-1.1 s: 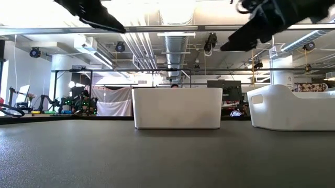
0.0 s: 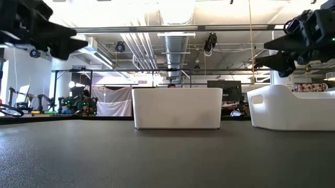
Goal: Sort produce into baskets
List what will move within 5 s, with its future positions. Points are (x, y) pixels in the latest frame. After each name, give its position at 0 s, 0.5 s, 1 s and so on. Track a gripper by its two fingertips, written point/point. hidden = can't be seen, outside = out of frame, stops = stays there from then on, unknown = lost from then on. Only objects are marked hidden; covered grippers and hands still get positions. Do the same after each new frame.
left gripper: (76, 32)/(88, 43) (77, 34)/(87, 44) (79, 38)/(89, 49) (80, 42)/(90, 52) stops
right gripper: (264, 45)/(255, 61) (264, 40)/(275, 62) (263, 44)/(277, 68) stops

